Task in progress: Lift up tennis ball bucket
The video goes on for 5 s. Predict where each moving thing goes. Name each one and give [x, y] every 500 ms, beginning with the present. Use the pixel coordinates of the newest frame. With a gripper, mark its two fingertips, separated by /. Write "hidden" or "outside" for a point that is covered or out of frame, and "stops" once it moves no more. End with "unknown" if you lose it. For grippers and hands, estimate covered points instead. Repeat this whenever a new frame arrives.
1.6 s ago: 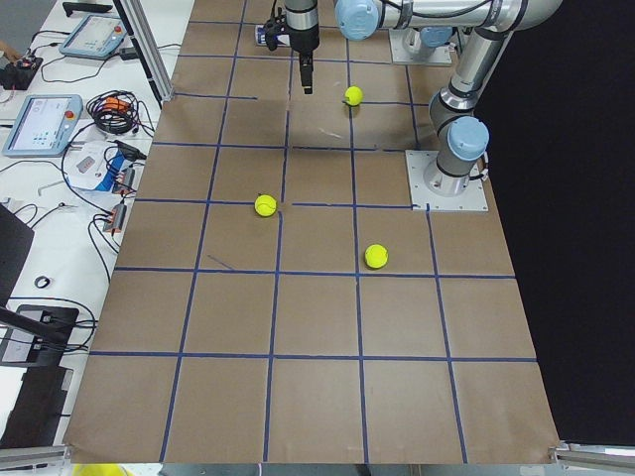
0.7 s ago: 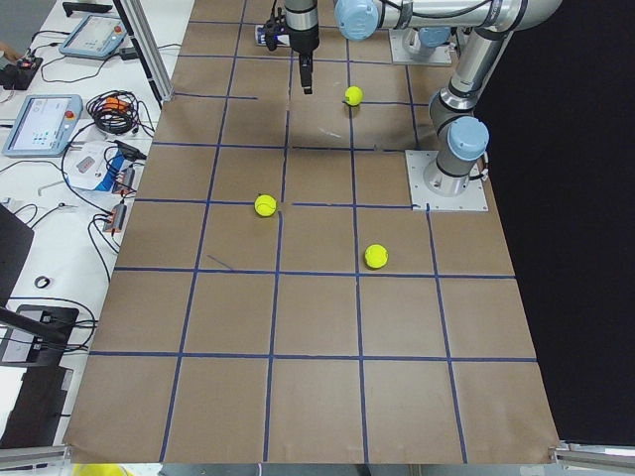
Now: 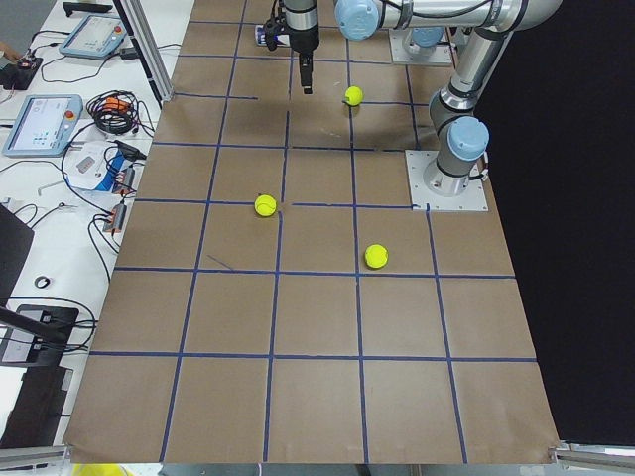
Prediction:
clear tennis ball can: [278, 36] [278, 36] [278, 36] [277, 35] [275, 33] [268, 34] [257, 43] [254, 59] [251, 75] [248, 90] [248, 93]
left gripper: [281, 32]/[281, 20] [280, 35]/[280, 24] [279, 39]/[279, 28] [278, 41]/[278, 30] [276, 38]/[276, 28] [269, 40]/[269, 29] [264, 48]/[255, 36] [262, 61]/[249, 53] [261, 75]/[243, 70] [259, 87]/[238, 86] [257, 80]/[233, 77]

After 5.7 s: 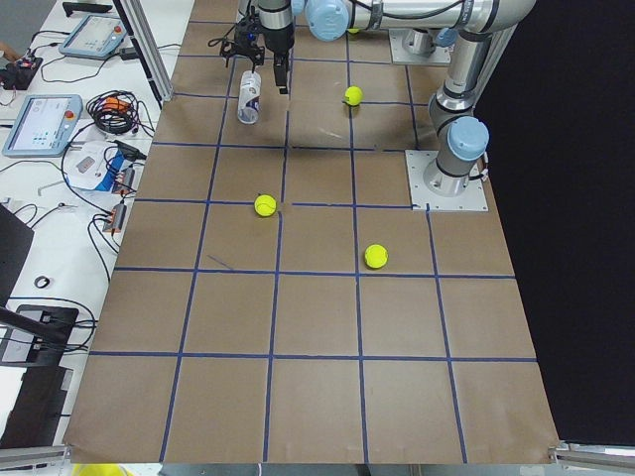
clear tennis ball can: [249, 97] [249, 97] [249, 97] [249, 97] [249, 97] [249, 97] [249, 97] [243, 86] [238, 76] [236, 73] [239, 82]
right gripper: [284, 94]/[284, 87] [253, 114]/[254, 104] [247, 119]/[248, 108] [246, 121]/[248, 109] [246, 123]/[248, 110] [247, 122]/[248, 112] [247, 119]/[248, 114] [241, 96]/[241, 92] [235, 74]/[235, 70] [232, 59]/[232, 56] [236, 60]/[235, 57]

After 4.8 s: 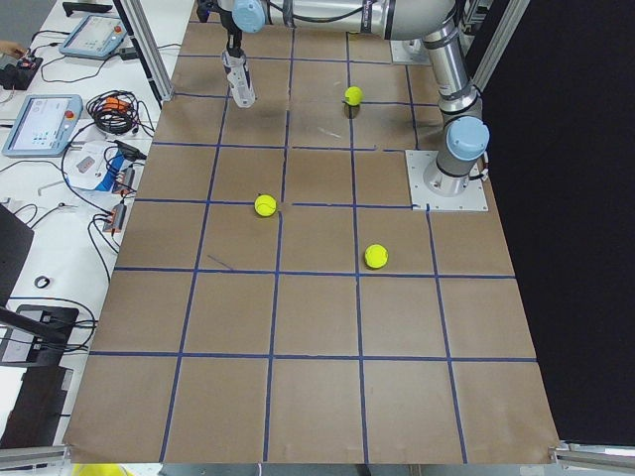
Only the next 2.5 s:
clear tennis ball can: [238, 79] [240, 86] [241, 92] stops
right gripper: [234, 58]/[234, 55] [238, 63]/[237, 60] [241, 69]/[239, 66] [243, 72]/[238, 67] [247, 62]/[249, 52] [252, 51]/[260, 37]

